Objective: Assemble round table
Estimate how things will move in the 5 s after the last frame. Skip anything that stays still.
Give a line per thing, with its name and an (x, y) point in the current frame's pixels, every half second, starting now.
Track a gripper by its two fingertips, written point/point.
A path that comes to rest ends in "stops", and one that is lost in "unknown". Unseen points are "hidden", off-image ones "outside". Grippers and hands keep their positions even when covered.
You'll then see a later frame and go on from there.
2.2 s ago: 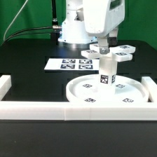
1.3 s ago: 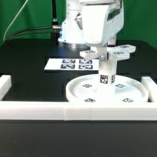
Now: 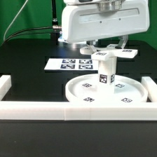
gripper: (99, 58)/(117, 55) (99, 57)/(118, 56) (99, 57)/(117, 57) (104, 56)/(114, 58) (108, 55)/(109, 59) (109, 53)/(109, 57) (109, 41)/(112, 43) (107, 42)/(128, 41) (105, 43)/(132, 41) (102, 46)/(132, 43) (106, 47)/(131, 44)

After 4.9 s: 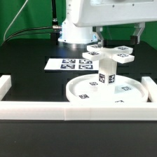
gripper: (106, 47)/(132, 44) (105, 49)/(122, 45) (106, 49)/(113, 44) (107, 52)/(108, 47) (107, 56)/(109, 50) (107, 57)/(109, 52) (105, 57)/(107, 52) (100, 56)/(109, 53) (98, 56)/(114, 54) (97, 55)/(116, 54) (99, 54)/(117, 55)

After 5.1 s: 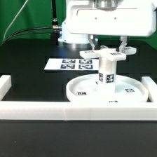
gripper: (100, 54)/(117, 55) (101, 53)/(116, 55) (105, 53)/(113, 56) (109, 53)/(109, 57) (109, 46)/(110, 51) (108, 45)/(114, 49) (106, 45)/(128, 47) (102, 47)/(130, 46) (100, 48)/(127, 45) (99, 49)/(122, 45) (103, 52)/(116, 46)

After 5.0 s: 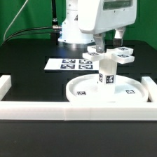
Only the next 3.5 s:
gripper: (103, 52)/(116, 46) (107, 52)/(110, 46) (110, 55)/(111, 49) (107, 60)/(110, 53) (107, 59)/(109, 54) (104, 59)/(113, 55) (102, 57)/(117, 55) (101, 56)/(119, 56)

